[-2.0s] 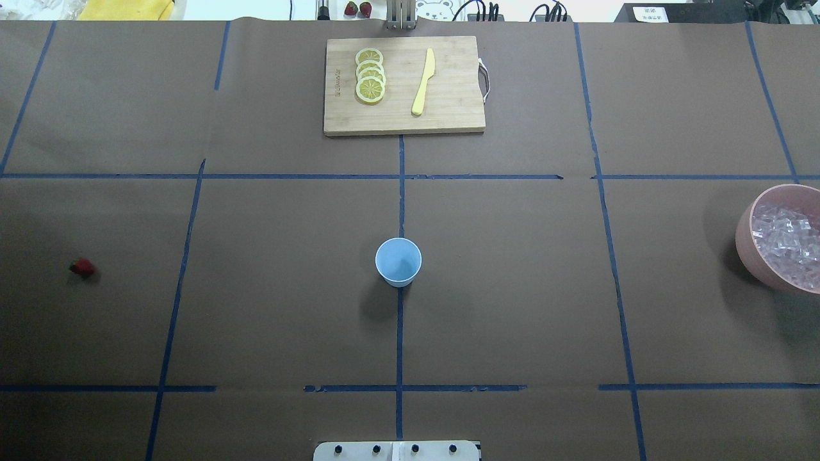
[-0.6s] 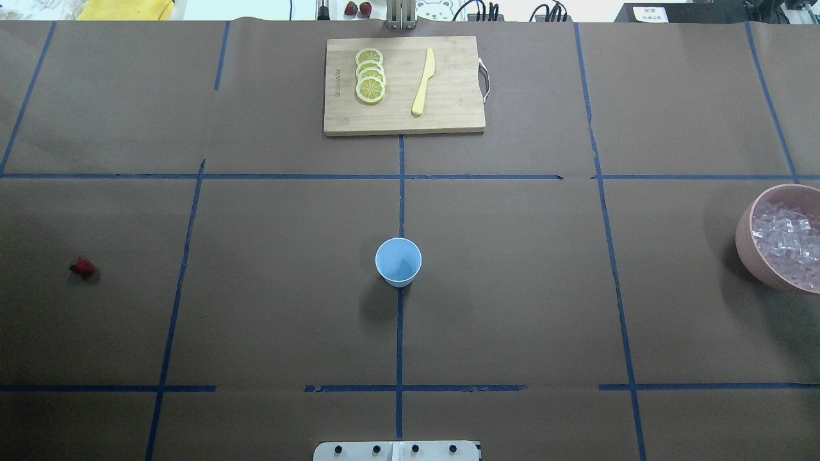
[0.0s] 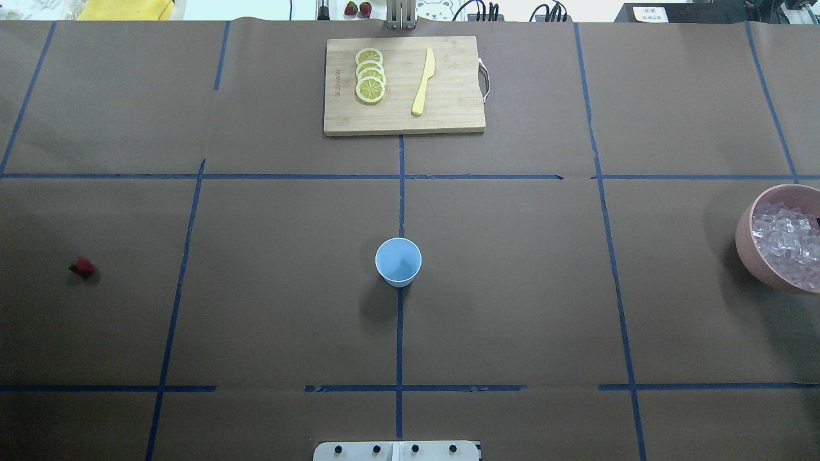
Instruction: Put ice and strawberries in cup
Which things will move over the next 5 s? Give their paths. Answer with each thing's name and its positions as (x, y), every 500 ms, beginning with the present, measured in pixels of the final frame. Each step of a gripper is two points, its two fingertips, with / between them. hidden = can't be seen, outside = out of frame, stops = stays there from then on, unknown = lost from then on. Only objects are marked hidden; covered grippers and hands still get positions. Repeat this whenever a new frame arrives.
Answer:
clear ice cube: (782, 230) (782, 230) (782, 230) (782, 230) (782, 230) (789, 226) (801, 216) hidden (777, 184) (661, 188) (539, 211)
robot's right gripper: (797, 231)/outside (774, 228)/(812, 218) (760, 228)/(797, 220) (757, 233)/(792, 225) (757, 236)/(786, 228) (763, 234)/(775, 231) (778, 216)/(789, 214) (800, 191)/(812, 190) (759, 186)/(772, 184) (648, 179)/(661, 177) (517, 214)/(532, 213)

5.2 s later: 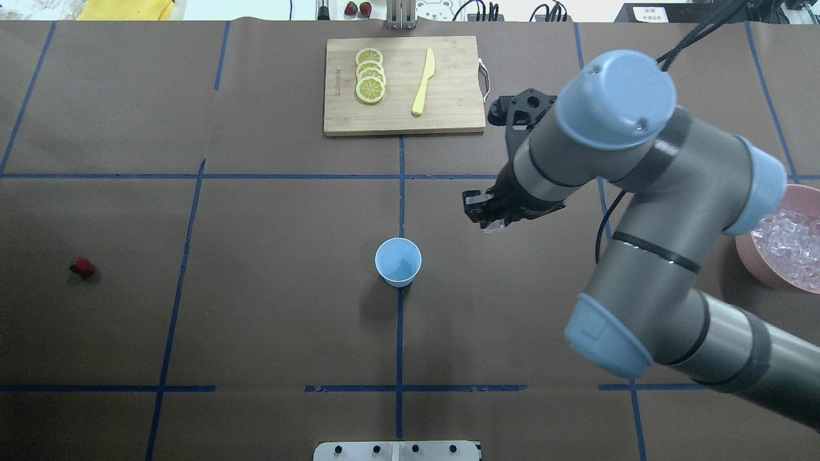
clear ice cube: (493, 227) (411, 243) (397, 251) (396, 265) stops
robot's right gripper: (477, 225)/(493, 225) (393, 242)/(409, 242) (378, 250)/(394, 250) (369, 253)/(403, 253) (362, 243)/(418, 243) (443, 225)/(497, 217) (584, 209)/(630, 194) (731, 228)/(771, 209) (769, 237)/(811, 219) (758, 243)/(798, 227) (751, 252)/(790, 235)

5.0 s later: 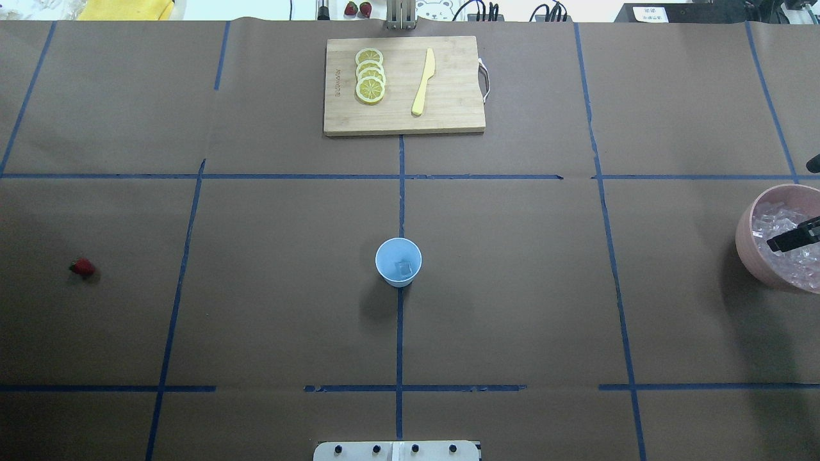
clear ice cube: (780, 248) (780, 248) (782, 248) (790, 240) (772, 218) (701, 192) (582, 197) (468, 222) (420, 239) (397, 253) (395, 266)
robot's right gripper: (751, 252)/(789, 236) (751, 254)/(784, 239) (757, 252)/(771, 245) (765, 244)/(779, 237) (765, 216)/(781, 210) (697, 184)/(715, 180) (559, 201)/(578, 199) (444, 224)/(464, 225) (378, 238)/(399, 239) (377, 249)/(397, 250) (361, 245)/(412, 248)

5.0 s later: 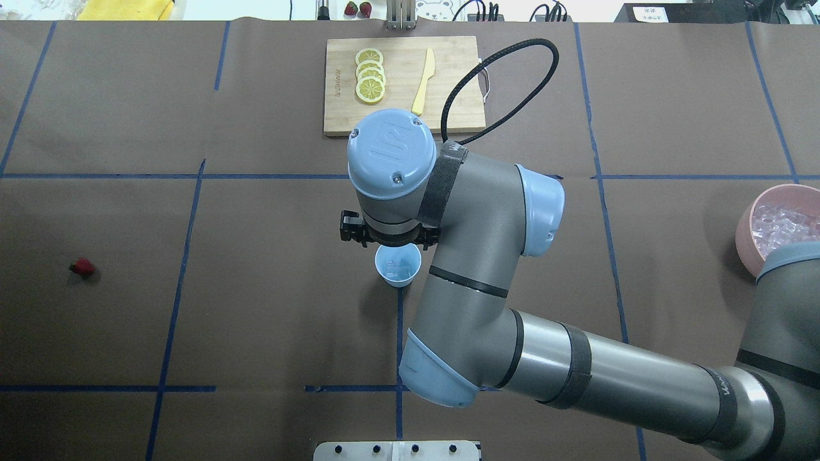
robot's right gripper: (360, 245)/(412, 248) (362, 240)/(419, 243) (447, 239)/(502, 233) (583, 229)/(633, 215) (724, 229)/(767, 210) (806, 241)/outside (813, 244)/outside (797, 248)/outside (783, 260)/(819, 243) (775, 266)/(808, 250) (776, 266)/(804, 253)

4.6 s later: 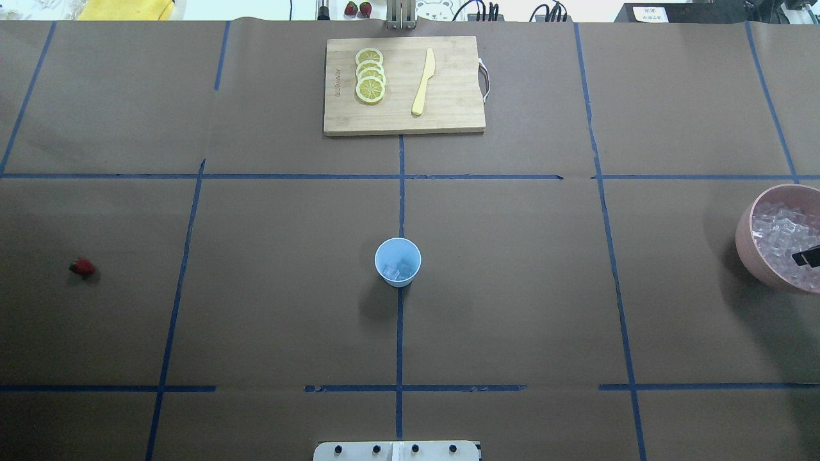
clear ice cube: (801, 262) (802, 262) (807, 255) (797, 219) (687, 196) (528, 204) (431, 230) (400, 251) (399, 262) (397, 269) (397, 268)
robot's right gripper: (775, 266)/(808, 250) (777, 265)/(800, 255) (783, 258)/(796, 252) (783, 226)/(798, 221) (676, 196)/(693, 193) (500, 207)/(519, 207) (396, 227)/(415, 228) (382, 254)/(401, 255) (375, 257)/(407, 258) (363, 251)/(418, 252) (391, 216)/(446, 215)

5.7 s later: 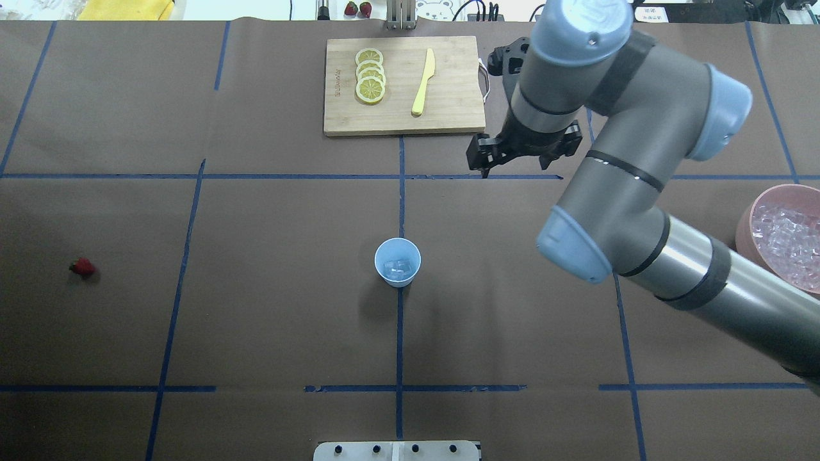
robot's left gripper: outside outside outside outside outside outside/(3, 200) outside/(40, 222) (30, 233)/(77, 241) (44, 248)/(89, 255) (53, 253)/(98, 259) (64, 260)/(107, 266)
robot's right gripper: (545, 163)/(596, 151) (715, 165)/(756, 144) outside outside stops

